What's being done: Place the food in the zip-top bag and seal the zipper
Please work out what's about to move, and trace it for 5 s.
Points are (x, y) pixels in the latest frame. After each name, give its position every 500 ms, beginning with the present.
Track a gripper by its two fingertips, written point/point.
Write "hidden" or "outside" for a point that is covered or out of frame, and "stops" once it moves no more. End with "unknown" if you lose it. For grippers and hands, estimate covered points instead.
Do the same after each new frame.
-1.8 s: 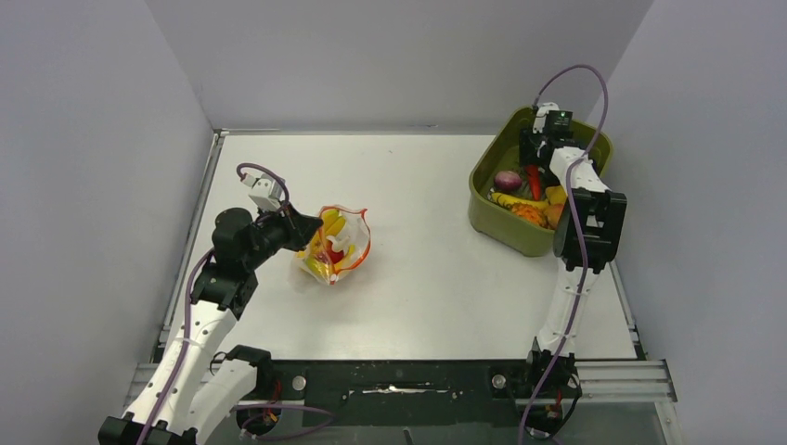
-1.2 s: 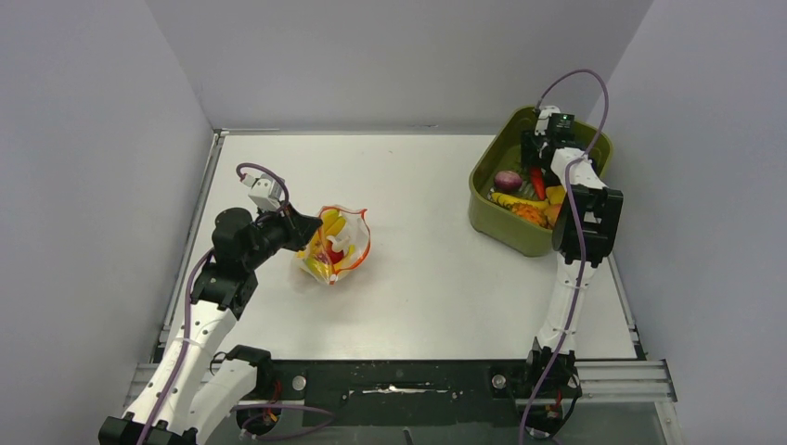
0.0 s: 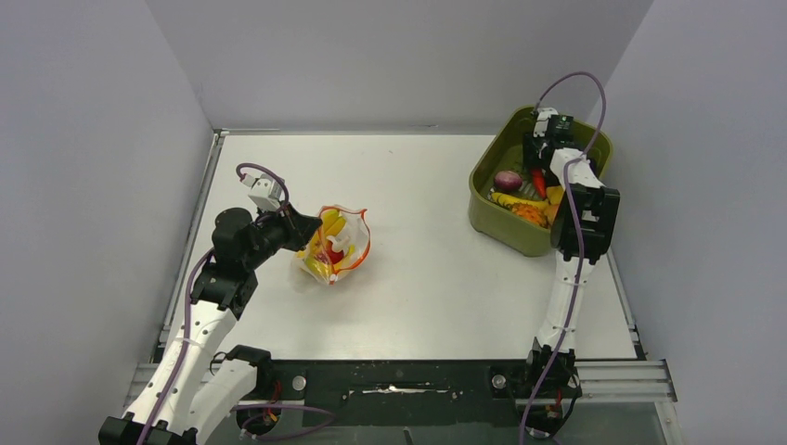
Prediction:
orange toy carrot: (537, 177) (548, 164) (541, 154) (504, 150) (450, 159) (402, 199) (365, 239) (345, 255) (340, 246) (340, 247) (335, 255)
robot's right gripper: (528, 162)/(540, 161) (537, 149)/(550, 148) (535, 125)/(549, 124) (492, 134)/(506, 131) (433, 152)/(444, 141) (385, 208)/(386, 190) (359, 256)/(352, 239) (341, 276)/(330, 262) (340, 256)/(332, 242) (344, 253)/(335, 236) (348, 244)/(340, 227)

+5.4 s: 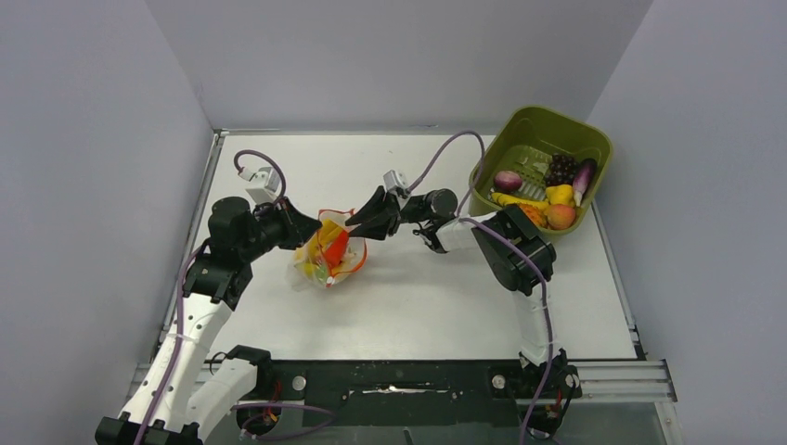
robot's left gripper: (320, 222)/(320, 222) (320, 226)/(320, 226) (323, 232)/(323, 232) (327, 233)/(327, 233) stops
robot's right gripper: (349, 231)/(347, 224) (354, 195)/(355, 184) (401, 167)/(423, 161) (455, 148)/(493, 148) (507, 161)/(544, 171) (549, 181)/(582, 199) (550, 192)/(579, 204) (546, 200)/(577, 212) (544, 208)/(574, 218) (549, 210)/(571, 216) (551, 209)/(570, 216)

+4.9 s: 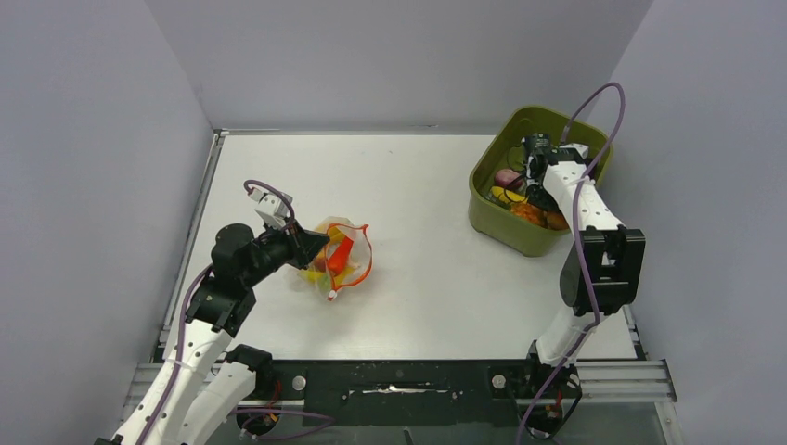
red-orange toy peach: (557, 216) (556, 214) hidden hidden hidden (380, 217) (365, 235) (351, 250) (350, 251) (348, 252) (349, 238)
robot's right gripper: (551, 210)/(570, 216) (552, 204)/(570, 210) (547, 181)/(566, 188) (504, 170)/(525, 174) (425, 195)/(445, 190) (368, 224)/(383, 215) (348, 248)/(362, 239) (344, 246)/(370, 228) (371, 235)/(381, 229) (366, 242)/(374, 237) (374, 231)/(374, 231)

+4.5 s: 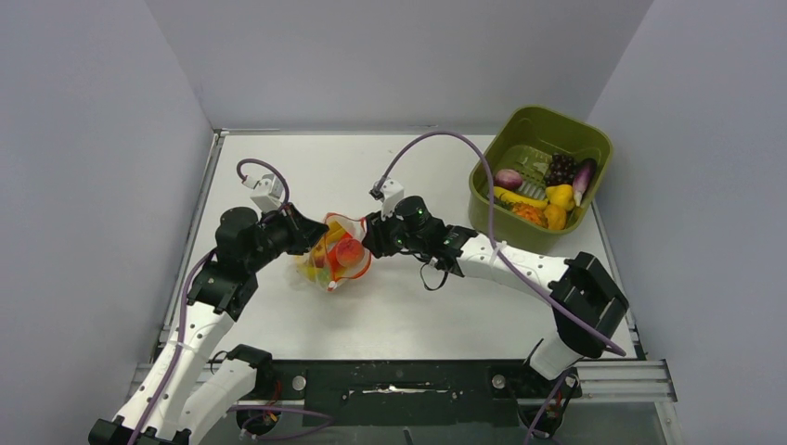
clear zip-top bag with orange zipper: (332, 251) (341, 244) (346, 239) (344, 233) (346, 233) (350, 241) (348, 249) stops
orange toy carrot: (334, 258) (343, 247) (344, 241) (334, 243) (331, 247) (334, 253) stops
red-orange toy peach: (348, 252) (349, 237) (347, 230) (341, 226) (339, 226) (344, 233) (348, 237) stops
robot's left gripper: (327, 225)/(327, 225) (324, 224)/(324, 224) (319, 220)/(319, 220) (313, 212)/(313, 212) (320, 218)/(320, 218) (329, 223)/(329, 223) stops
robot's right gripper: (366, 242)/(374, 237) (374, 229)/(374, 229) (371, 214)/(371, 214) (380, 189)/(380, 189) (382, 201)/(383, 201) (396, 196)/(412, 190) (481, 153)/(508, 155) (541, 165)/(559, 166) (550, 160)/(573, 164) stops

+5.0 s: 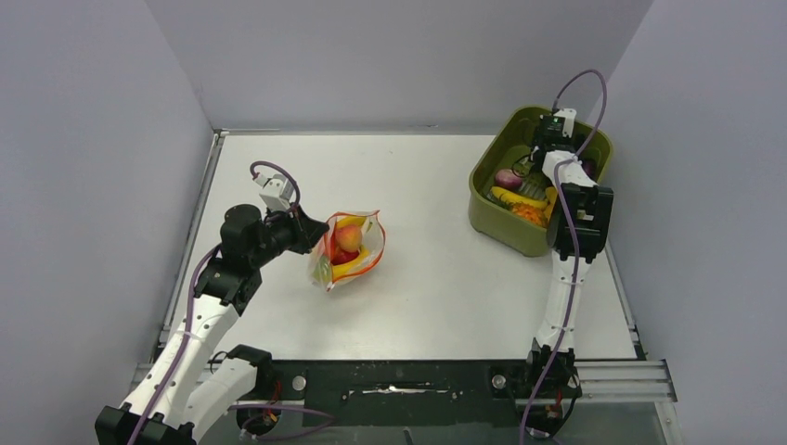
bunch of dark red grapes: hidden hidden hidden hidden (559, 145) (540, 134) (510, 120) (474, 137) (440, 152) (400, 173) (366, 202)
robot's left gripper: (327, 225)/(327, 225) (327, 225)/(327, 225) (327, 225)/(327, 225) (327, 226)/(327, 226) (326, 225)/(326, 225) (325, 224)/(325, 224) (327, 221)/(327, 221) (325, 207)/(325, 207) stops
robot's right gripper: (548, 158)/(572, 162) (555, 156)/(564, 158) (557, 153)/(561, 154) (556, 147)/(558, 147) (565, 121)/(568, 121) (547, 101)/(549, 101) (520, 91)/(522, 90) (475, 113)/(477, 112) (438, 127)/(440, 126) (394, 143)/(395, 142) (352, 177)/(353, 176)

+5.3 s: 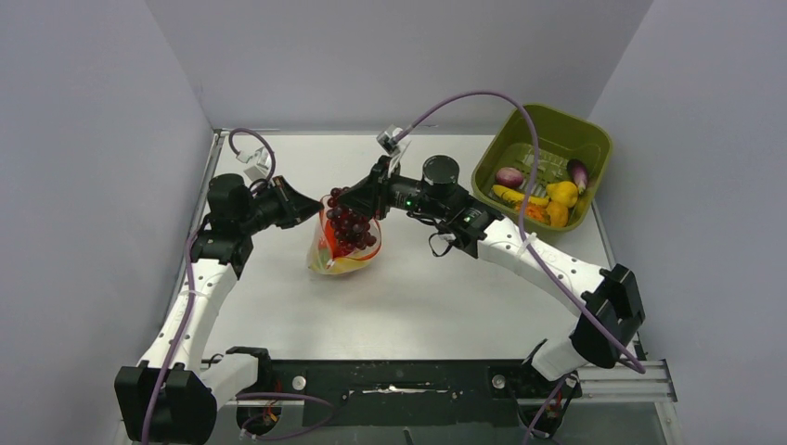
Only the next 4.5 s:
clear zip-top bag with orange zipper: (344, 236) (343, 236) (343, 238) (344, 240) (343, 239) (342, 238) (346, 234) (353, 229) (364, 242) (372, 256)
orange toy carrot: (328, 241) (327, 241) (328, 243) (328, 245) (328, 245) (328, 245) (336, 236) (348, 222) hidden hidden
bunch of dark red grapes: (350, 221) (343, 225) (346, 235) (347, 240) (347, 240) (347, 240) (355, 232) (370, 224) (382, 238) (391, 256)
robot's left gripper: (322, 204)/(322, 204) (320, 203)/(320, 203) (322, 205)/(322, 205) (322, 207)/(322, 207) (323, 206)/(323, 206) (323, 207)/(323, 207) (321, 206)/(325, 205) (329, 211)/(337, 218) (339, 221)/(346, 232) (344, 227)/(351, 241)
robot's right gripper: (339, 197)/(340, 196) (336, 206)/(336, 205) (337, 226)/(338, 225) (339, 235)/(348, 221) (346, 261)/(347, 247) (342, 273)/(341, 262) (342, 262)/(342, 262) (362, 219)/(362, 219) (359, 224)/(359, 224) (360, 240)/(360, 240)

